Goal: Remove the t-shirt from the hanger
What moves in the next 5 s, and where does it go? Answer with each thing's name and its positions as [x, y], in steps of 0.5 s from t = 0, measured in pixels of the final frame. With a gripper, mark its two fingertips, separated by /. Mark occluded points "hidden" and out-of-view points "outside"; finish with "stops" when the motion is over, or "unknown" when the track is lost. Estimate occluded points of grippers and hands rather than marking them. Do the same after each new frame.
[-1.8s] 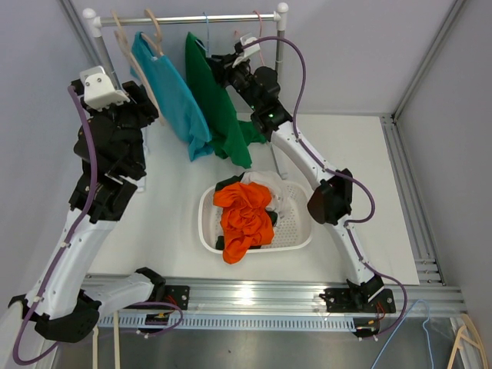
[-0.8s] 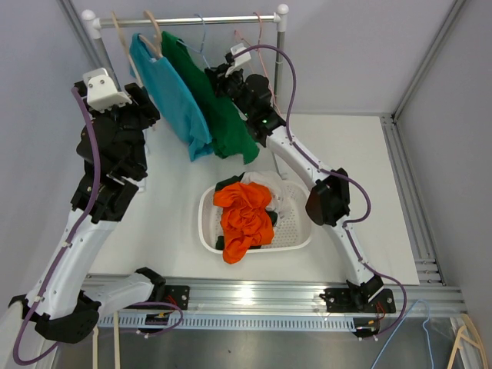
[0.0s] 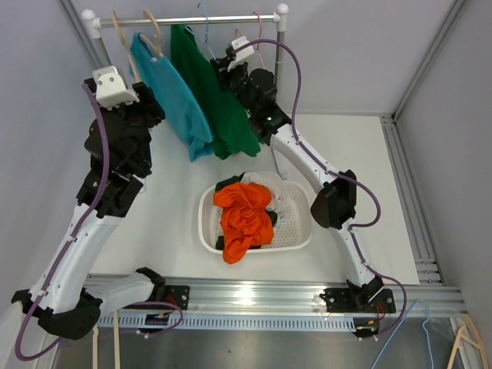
green t-shirt: [214, 100] [218, 102] [218, 125] [226, 125] [237, 141] [248, 167] [243, 183] [243, 188] [241, 191] [237, 183] [223, 174]
light blue wire hanger: [210, 60] [213, 61] [211, 88] [229, 88] [236, 103] [240, 128] [236, 148] [233, 154] [232, 160] [226, 151] [209, 145]
robot's left gripper: [128, 94]/[150, 88] [147, 85]/[169, 81] [144, 81]/[167, 76] [151, 75]/[176, 76] [131, 64]/[161, 88] [197, 96]/[213, 133] [225, 117]/[231, 142] [228, 146]/[228, 155] [230, 154]/[230, 154] [223, 140]/[223, 140] [201, 137]/[201, 137]
robot's right gripper: [212, 60]/[212, 60] [207, 61]/[208, 61] [211, 91]/[211, 90] [244, 85]/[244, 85] [243, 102]/[244, 101] [256, 130]/[256, 129] [251, 150]/[251, 149] [249, 152]/[250, 151] [240, 169]/[255, 129] [297, 140]/[327, 103] [287, 160]/[312, 131]

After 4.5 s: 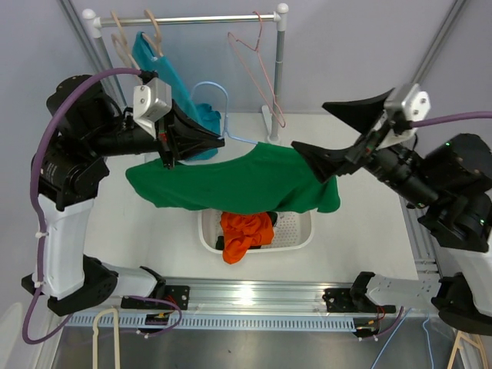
green t-shirt: [238, 183] [223, 174] [206, 177] [204, 175] [201, 168] [205, 164] [225, 160] [235, 192] [238, 177] [246, 147] [260, 123]
light blue wire hanger: [226, 151] [209, 145] [194, 150] [193, 141] [186, 127] [187, 115] [193, 99] [180, 68] [159, 54] [147, 61] [146, 62]
robot's left gripper: [224, 141]/[224, 141] [202, 136]/[202, 136] [187, 139]/[187, 139] [188, 127]/[188, 127] [179, 111]/[179, 111] [166, 102]/[166, 102] [163, 101]/[163, 101] [152, 77]/[152, 77] [140, 60]/[140, 60] [133, 72]/[133, 72] [130, 72]/[130, 72]
robot's right gripper: [293, 140]/[323, 103] [287, 159]/[313, 130] [294, 159]/[300, 150] [290, 166]/[292, 163] [293, 162]/[293, 162] [325, 138]/[326, 138] [362, 126]/[362, 126] [289, 150]/[289, 150] [275, 115]/[275, 115] [253, 65]/[253, 65] outside

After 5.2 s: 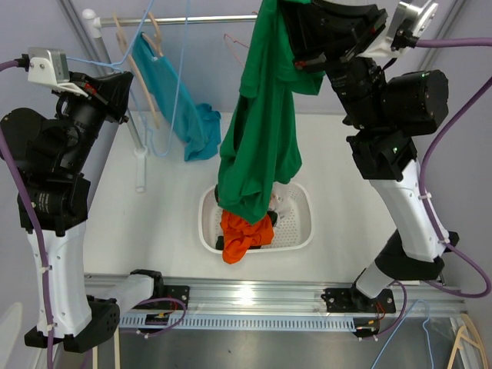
green t-shirt: [264, 115] [259, 183] [240, 214] [224, 221] [230, 220] [234, 218] stops
light blue wire hanger: [146, 63] [148, 64] [148, 64] [146, 63] [143, 59] [156, 62] [189, 85] [209, 136] [212, 149] [215, 143] [222, 140]
white laundry basket: [256, 217] [256, 217] [243, 215] [227, 214] stops
robot's left gripper: [129, 72]/[129, 72] [131, 74]/[131, 74] [130, 73]/[130, 73] [128, 73]/[128, 73] [124, 68]/[124, 68] [137, 69]/[137, 69] [166, 90]/[166, 90] [183, 133]/[183, 133] [186, 151]/[186, 151] [191, 142]/[191, 142] [195, 138]/[195, 138]
robot's right gripper: outside [255, 133]/[255, 133] [250, 221]/[250, 221] [226, 226]/[227, 226] [242, 231]/[256, 224] [241, 188]/[267, 178] [268, 121]/[290, 89] [286, 113]/[309, 73] [302, 97]/[316, 74] [299, 111]/[302, 88] [299, 111]/[299, 111]

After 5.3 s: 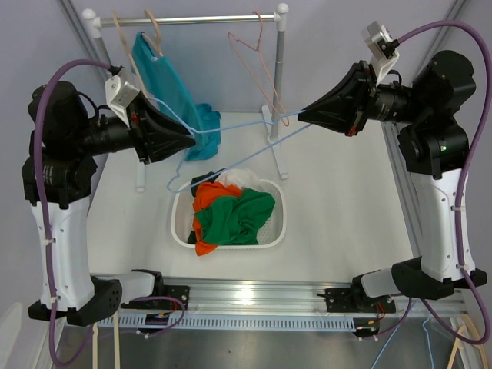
light blue wire hanger: [228, 140] [236, 129] [245, 108] [241, 76] [235, 47] [231, 40] [226, 54] [221, 69] [217, 77] [215, 81] [222, 83]
robot's left gripper: [193, 131]/[195, 141] [176, 105]/[192, 136] [134, 91]/[167, 110] [129, 87]/[163, 104] [132, 88]/[166, 104] [141, 90]/[173, 104] [139, 92]/[171, 106] stops
robot's right gripper: [299, 114]/[299, 113] [303, 103]/[303, 102] [306, 80]/[306, 80] [298, 51]/[298, 51] [279, 24]/[279, 24] [269, 11]/[269, 11] [251, 40]/[251, 40] [251, 74]/[251, 74] [250, 105]/[250, 105] [240, 135]/[240, 135] [234, 142]/[243, 137]

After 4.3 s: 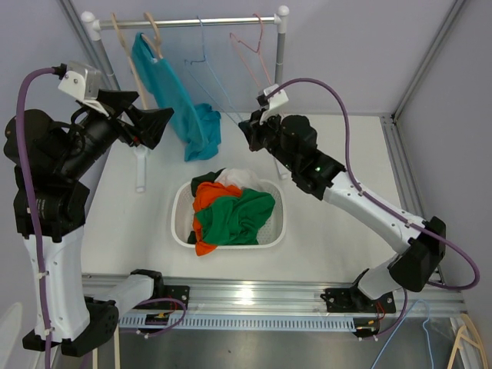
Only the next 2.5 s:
robot's left gripper: [140, 93]/[171, 108] [140, 93]/[171, 108] [140, 93]/[171, 108] [138, 118]/[168, 124] [140, 175]/[167, 174] [141, 200]/[167, 198]
robot's right gripper: [240, 124]/[241, 124] [237, 140]/[241, 139] [229, 136]/[251, 126] [256, 131]/[288, 122] [292, 166]/[323, 160] [305, 189]/[334, 185]

